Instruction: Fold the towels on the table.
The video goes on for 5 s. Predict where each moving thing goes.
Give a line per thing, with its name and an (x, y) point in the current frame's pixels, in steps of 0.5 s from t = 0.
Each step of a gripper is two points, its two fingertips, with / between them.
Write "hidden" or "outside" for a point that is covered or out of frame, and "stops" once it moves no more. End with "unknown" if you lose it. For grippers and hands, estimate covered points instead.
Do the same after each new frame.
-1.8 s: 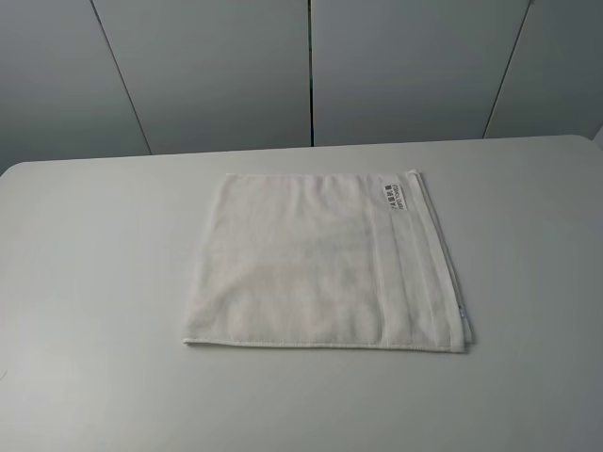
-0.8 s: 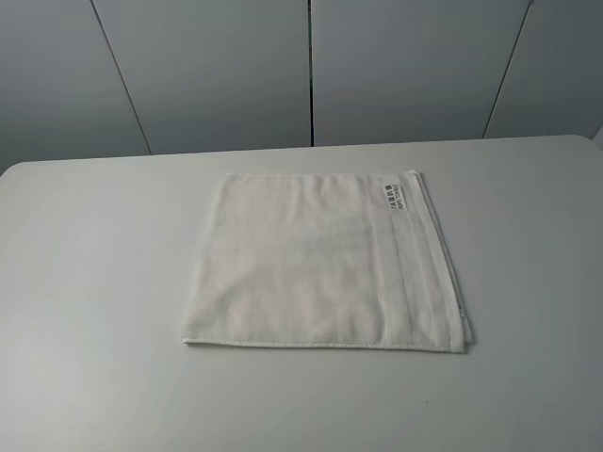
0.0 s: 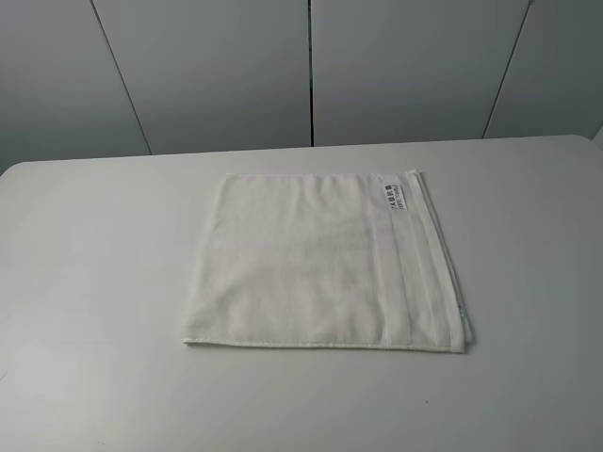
left gripper: outside outside outside outside outside (19, 243)/(4, 192) (130, 255)/(113, 202) (163, 299)/(163, 243) (183, 340)/(189, 285) (190, 345)/(194, 291) (199, 351)/(204, 296)
right gripper: outside outside outside outside outside (536, 239)/(598, 185) (475, 293)/(494, 223) (456, 312)/(464, 242) (441, 336)/(438, 265) stops

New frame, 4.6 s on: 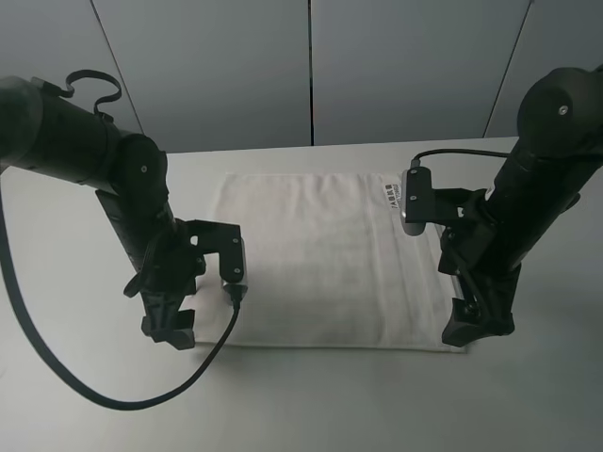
left gripper: (191, 346)/(195, 292) (201, 353)/(208, 297) (204, 361)/(210, 304) (204, 362)/(211, 304) (204, 361)/(211, 304) (205, 361)/(211, 304) (205, 360)/(211, 303) (206, 360)/(212, 303) (206, 359)/(212, 302) (207, 343)/(211, 313) (206, 331)/(208, 323)
right gripper: (444, 342)/(439, 270) (444, 338)/(439, 266) (444, 337)/(439, 266) (443, 347)/(432, 272) (464, 370)/(445, 293) (452, 379)/(432, 303) (445, 376)/(425, 305) (442, 363)/(429, 318) (433, 338)/(429, 324) (429, 331)/(427, 324) (428, 334)/(427, 326)

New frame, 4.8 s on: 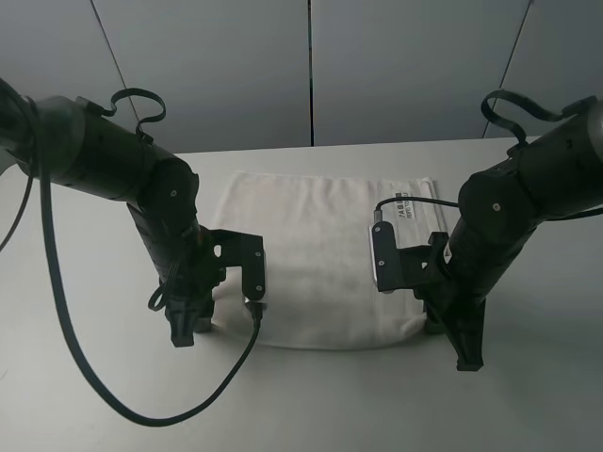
white towel: (327, 263) (326, 268) (325, 272) (330, 276) (333, 270) (333, 257) (333, 249) (336, 247) (347, 242) (350, 239) (345, 238)
left gripper: (207, 330)/(209, 322) (203, 334)/(205, 326) (199, 337)/(200, 330) (203, 328)/(205, 321) (216, 297)/(217, 289) (211, 261)/(207, 257) (203, 247)/(196, 244) (202, 244)/(194, 241) (209, 240)/(201, 237) (202, 222)/(194, 219) (200, 216)/(193, 213)
right gripper: (427, 331)/(426, 324) (430, 340)/(429, 332) (434, 348)/(433, 340) (441, 347)/(441, 339) (446, 333)/(448, 326) (448, 292)/(454, 287) (449, 270)/(457, 267) (455, 269)/(463, 266) (473, 268)/(482, 265) (476, 243)/(485, 240) (462, 224)/(470, 221)

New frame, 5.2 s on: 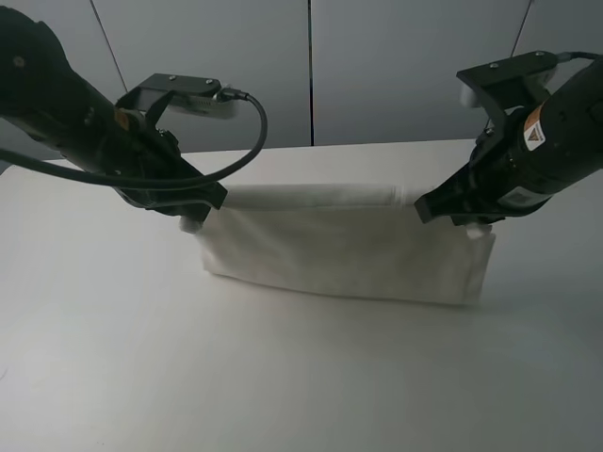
white towel: (343, 243) (329, 251) (328, 259) stops
left gripper: (203, 219)/(195, 217) (193, 223)/(186, 221) (200, 225)/(167, 216) (205, 224)/(158, 212) (205, 220)/(157, 210) (210, 231)/(164, 221) (211, 241)/(167, 231) stops
right gripper: (456, 224)/(464, 221) (432, 227)/(446, 227) (419, 232)/(481, 219) (409, 232)/(492, 217) (401, 229)/(481, 220) (396, 245)/(474, 241) (392, 261)/(467, 262) (388, 275)/(458, 276) (390, 282)/(459, 281) (407, 283)/(477, 284) (403, 279)/(472, 285)

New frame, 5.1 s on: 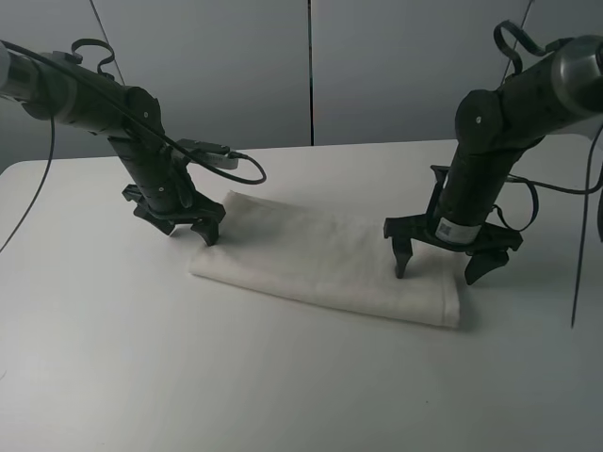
white towel: (329, 262) (328, 260) (327, 258) (327, 259) (325, 257) (323, 252) (307, 245) (283, 237) (268, 228) (262, 226) (260, 228)
left gripper: (211, 245)/(169, 234) (211, 245)/(169, 234) (211, 245)/(169, 234) (211, 245)/(169, 234) (211, 245)/(169, 235) (210, 246)/(168, 235) (210, 246)/(168, 235) (210, 246)/(168, 235) (210, 246)/(168, 235) (210, 246)/(168, 235) (196, 228)/(152, 218)
right gripper: (399, 278)/(468, 284) (408, 274)/(450, 275) (412, 271)/(440, 269) (405, 272)/(448, 272) (410, 268)/(434, 262) (404, 249)/(427, 243) (369, 222)/(393, 220) (316, 190)/(342, 194) (279, 169)/(308, 175) (259, 168)/(290, 174) (254, 172)/(284, 178)

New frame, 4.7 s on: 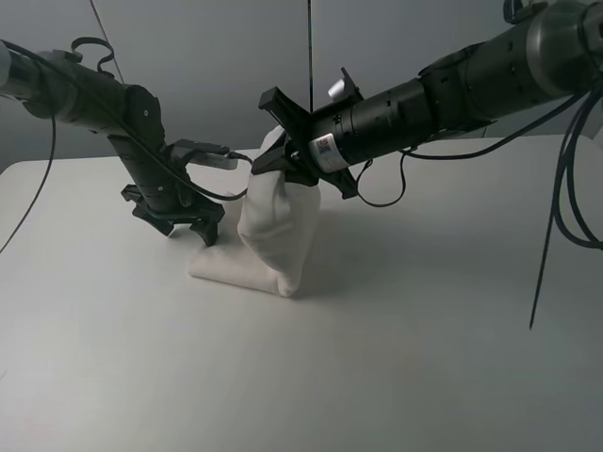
white towel: (260, 228) (260, 229) (261, 229) (264, 240) (266, 247) stops
left gripper: (210, 246)/(168, 235) (185, 214)/(139, 204) (172, 197)/(125, 186) (170, 197)/(122, 185) (161, 181)/(112, 168) (112, 117)/(59, 100) (56, 51)/(0, 28) outside outside outside outside
right gripper: (253, 171)/(284, 178) (254, 172)/(284, 178) (250, 167)/(284, 177) (229, 156)/(277, 182) (228, 153)/(288, 170) (275, 116)/(333, 118) (385, 68)/(450, 68) (522, 150)/(581, 155) outside outside outside

